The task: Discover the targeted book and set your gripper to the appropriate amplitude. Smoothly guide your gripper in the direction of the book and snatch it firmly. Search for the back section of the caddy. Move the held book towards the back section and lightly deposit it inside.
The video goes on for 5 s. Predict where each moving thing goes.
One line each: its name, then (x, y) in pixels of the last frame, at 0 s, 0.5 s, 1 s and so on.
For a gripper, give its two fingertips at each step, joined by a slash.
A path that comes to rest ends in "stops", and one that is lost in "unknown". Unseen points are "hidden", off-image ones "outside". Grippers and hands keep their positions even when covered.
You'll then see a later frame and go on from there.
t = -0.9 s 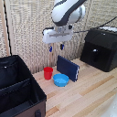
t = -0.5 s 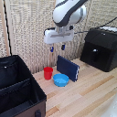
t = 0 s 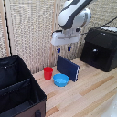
dark blue book: (68, 68) (68, 68) (68, 68) (68, 68) (67, 69) (67, 67) (69, 59) (70, 49) (72, 39) (69, 36) (64, 35)
gripper: (69, 51)/(60, 52) (71, 54)/(63, 56) (70, 60)/(62, 62) (69, 64)/(61, 67) (68, 65)/(62, 66) (66, 64)/(64, 65) (68, 55)/(66, 56) (70, 44)/(68, 45) (71, 34)/(69, 35) (74, 29)/(71, 29) (70, 29)/(67, 28)

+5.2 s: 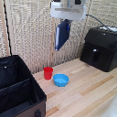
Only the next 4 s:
dark blue book: (63, 35) (51, 33) (37, 35) (24, 41) (14, 47) (7, 47) (7, 56) (8, 67) (9, 76)
gripper: (67, 29)/(64, 29) (56, 27)/(53, 27) (42, 28)/(40, 26) (28, 36)/(26, 34) (19, 42)/(17, 40) (12, 40)/(9, 37) (6, 51)/(4, 49) (10, 59)/(8, 57) (12, 58)/(8, 55)

